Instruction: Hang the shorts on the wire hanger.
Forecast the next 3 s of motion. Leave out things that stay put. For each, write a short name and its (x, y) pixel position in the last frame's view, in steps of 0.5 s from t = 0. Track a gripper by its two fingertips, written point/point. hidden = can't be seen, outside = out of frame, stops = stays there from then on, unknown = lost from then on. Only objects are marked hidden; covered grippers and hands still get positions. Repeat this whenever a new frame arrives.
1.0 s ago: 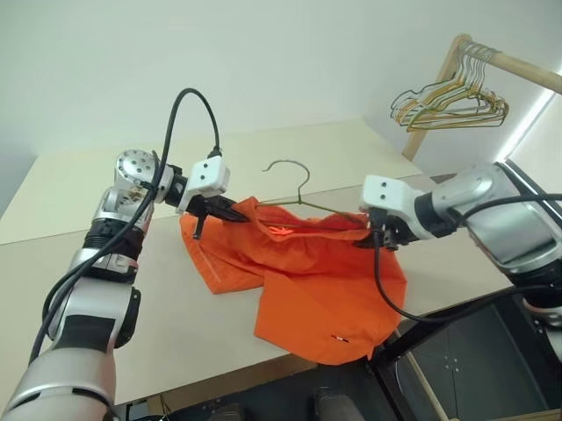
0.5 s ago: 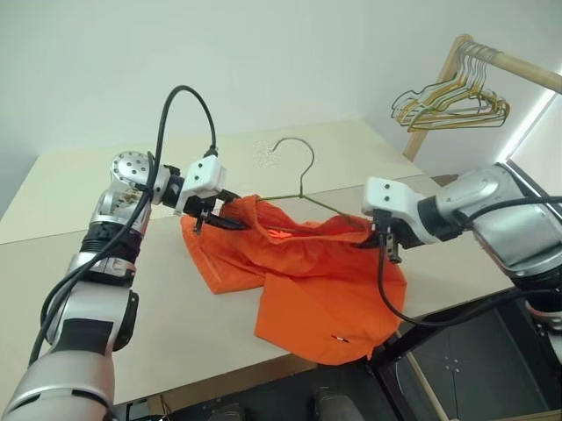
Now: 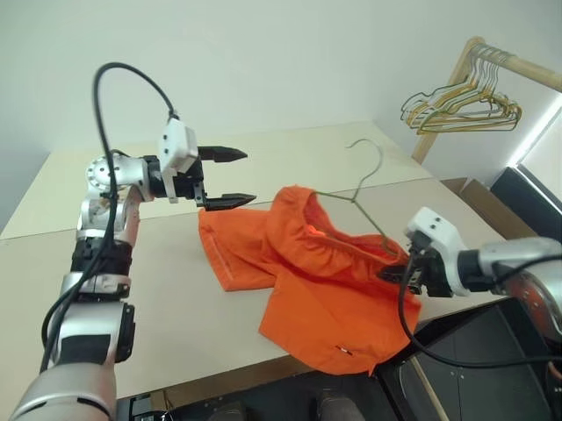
orange shorts: (314, 277) (403, 260) (483, 262) (519, 276) (517, 289) (523, 302) (536, 316)
green wire hanger: (352, 209) (504, 201) hidden hidden hidden hidden hidden
left gripper: (248, 155)/(256, 196) (292, 154)/(318, 189) (295, 151)/(322, 184) (293, 149)/(321, 183) (288, 149)/(316, 183) (268, 165)/(297, 199) (237, 196)/(268, 232)
right gripper: (380, 271)/(378, 275) (465, 268)/(462, 272) outside outside outside outside (380, 153)/(344, 182)

